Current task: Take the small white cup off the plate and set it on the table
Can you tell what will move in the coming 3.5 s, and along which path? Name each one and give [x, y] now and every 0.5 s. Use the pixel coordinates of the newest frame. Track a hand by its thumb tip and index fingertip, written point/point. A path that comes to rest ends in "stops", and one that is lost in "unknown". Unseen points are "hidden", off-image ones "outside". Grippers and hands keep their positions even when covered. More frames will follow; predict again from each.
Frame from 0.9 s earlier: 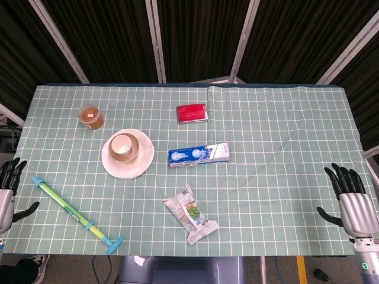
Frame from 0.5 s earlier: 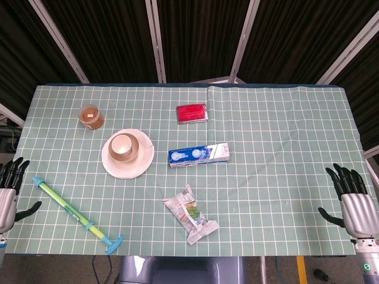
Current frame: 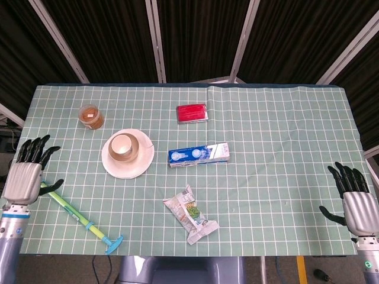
small white paper cup: [122, 146] [122, 146] [122, 146] [122, 144] [119, 144] [104, 169] [103, 193] [106, 192]
left robot hand: [62, 180]/[59, 148] [91, 161]/[91, 143] [109, 154]/[111, 143] [116, 154]/[117, 148] [113, 155]/[114, 150] [96, 181]/[99, 176] [94, 204]/[97, 199] [99, 202]/[105, 194]
right robot hand: [320, 207]/[329, 167] [324, 205]/[334, 164] [327, 203]/[339, 163] [328, 202]/[341, 162] [329, 202]/[342, 162] [325, 204]/[337, 164] stops

